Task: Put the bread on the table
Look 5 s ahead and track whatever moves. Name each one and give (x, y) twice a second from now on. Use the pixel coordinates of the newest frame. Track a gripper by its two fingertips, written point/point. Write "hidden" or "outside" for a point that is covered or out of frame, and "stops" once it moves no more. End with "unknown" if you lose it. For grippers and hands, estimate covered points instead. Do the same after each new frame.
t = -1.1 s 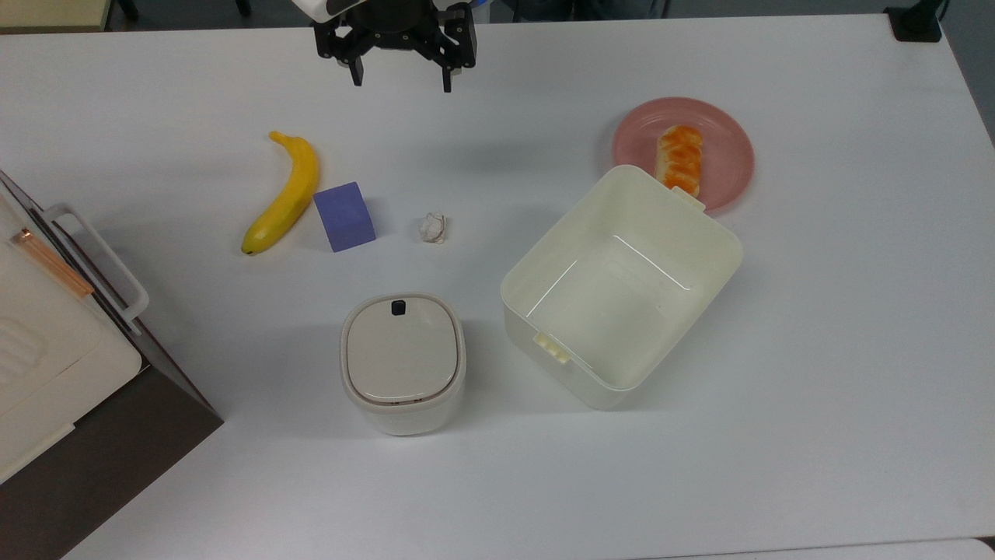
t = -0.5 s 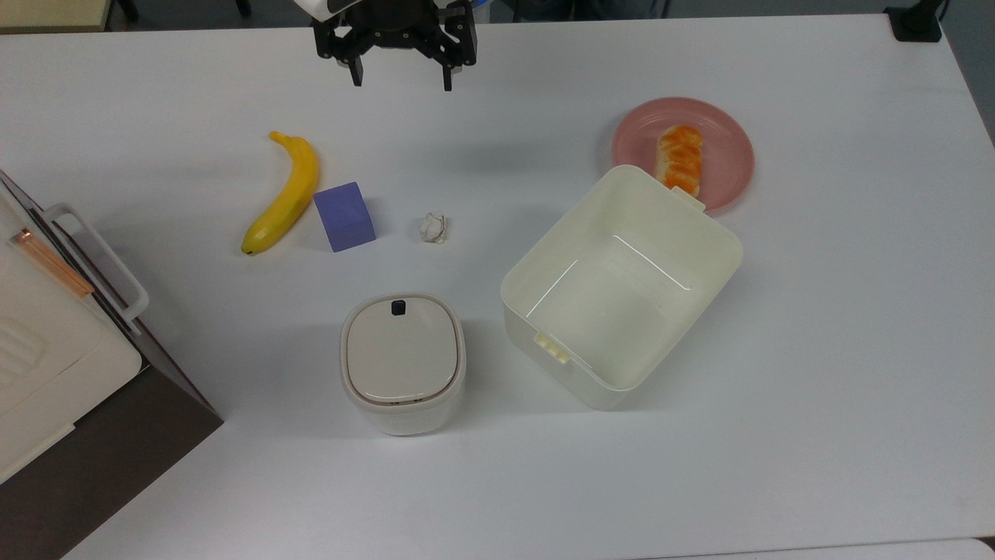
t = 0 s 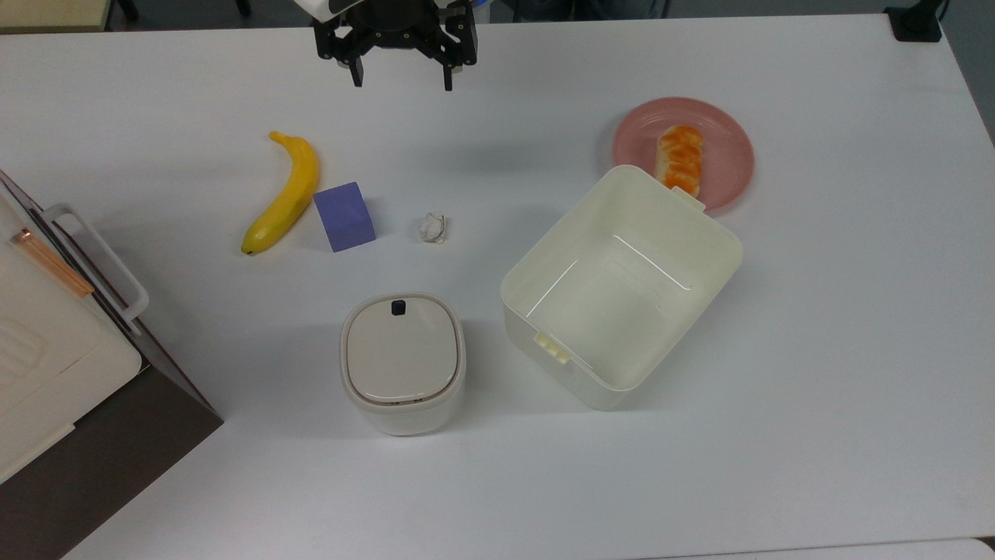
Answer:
golden bread roll: (679, 162) (679, 162) (679, 162) (679, 162) (679, 162) (679, 162) (676, 163) (676, 161) (618, 157) (528, 157) (521, 160)
gripper: (363, 81)/(446, 84) (364, 84)/(447, 86) (406, 100)/(486, 96) (515, 92)/(591, 80) (627, 102)/(697, 96) (644, 151)/(706, 149) (649, 158)/(703, 156) (673, 160)/(681, 160) (637, 127)/(642, 127) (522, 145)/(535, 144) (493, 147)/(555, 142)

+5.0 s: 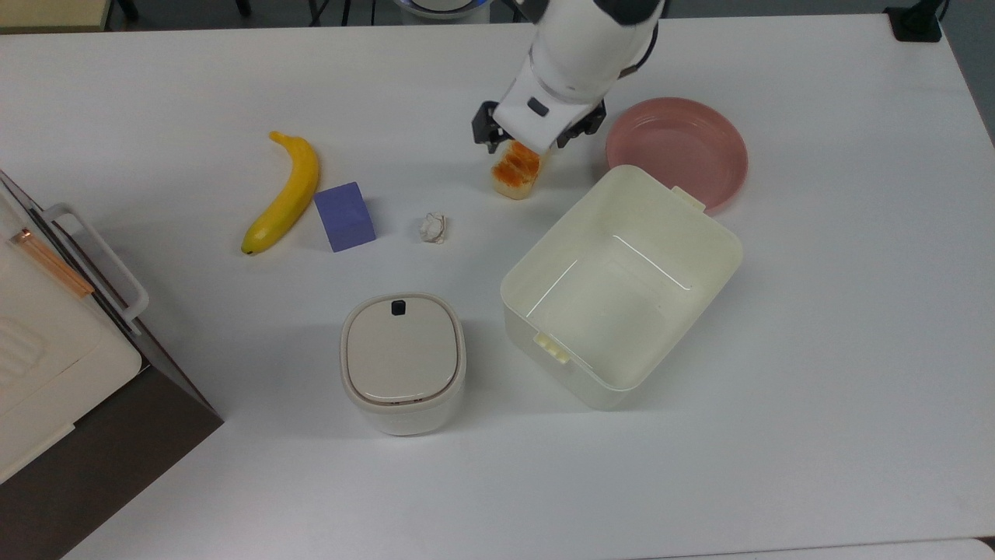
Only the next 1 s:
gripper: (495, 147)/(555, 142) (408, 113)/(487, 108) (334, 90)/(418, 91)

